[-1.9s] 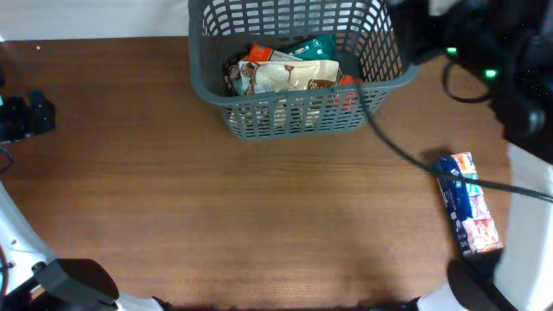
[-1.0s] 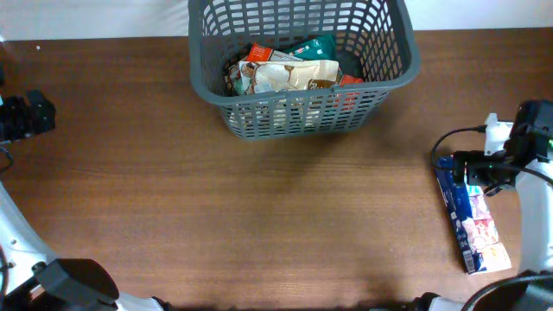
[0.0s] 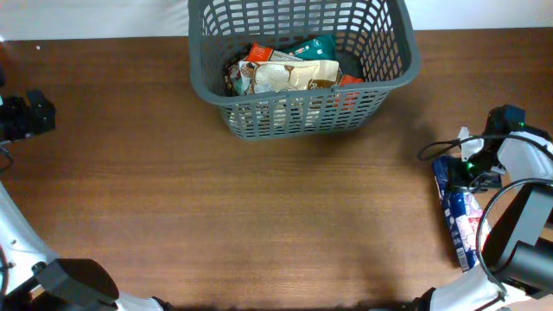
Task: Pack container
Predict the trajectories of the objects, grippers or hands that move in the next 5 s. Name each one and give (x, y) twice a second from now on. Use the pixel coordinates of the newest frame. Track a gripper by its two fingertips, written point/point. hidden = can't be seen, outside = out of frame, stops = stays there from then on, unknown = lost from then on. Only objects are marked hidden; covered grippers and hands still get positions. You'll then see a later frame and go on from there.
blue Kleenex tissue multipack: (467, 213) (483, 123) (404, 54) (308, 35) (300, 35) (300, 53) (298, 56) stops
robot's right gripper: (453, 188)/(457, 188) (480, 88)/(485, 89) outside (287, 27)/(289, 19) (277, 34)/(280, 21) (278, 17)/outside outside (461, 9)/outside (476, 13)/(541, 13) (476, 22)/(542, 22) (451, 128)/(518, 124)

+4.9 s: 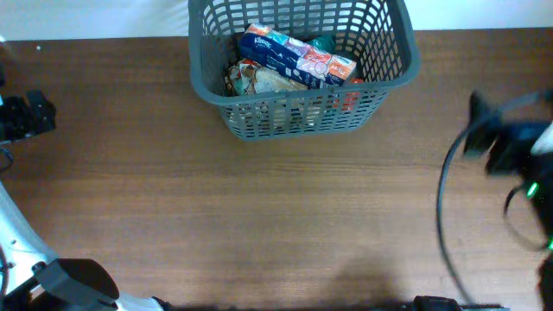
robot's left gripper: (1, 122)/(52, 108) (1, 122)/(52, 108) (1, 122)/(52, 108) (1, 122)/(52, 108) (1, 122)/(52, 108) (2, 121)/(53, 107) (78, 59)/(135, 67) (92, 11)/(164, 38) (126, 120)/(191, 140) (152, 175)/(206, 190) (166, 181)/(214, 196)
robot's right gripper: (469, 98)/(542, 95) (408, 195)/(458, 192) (395, 210)/(439, 208) (399, 210)/(444, 210) stops

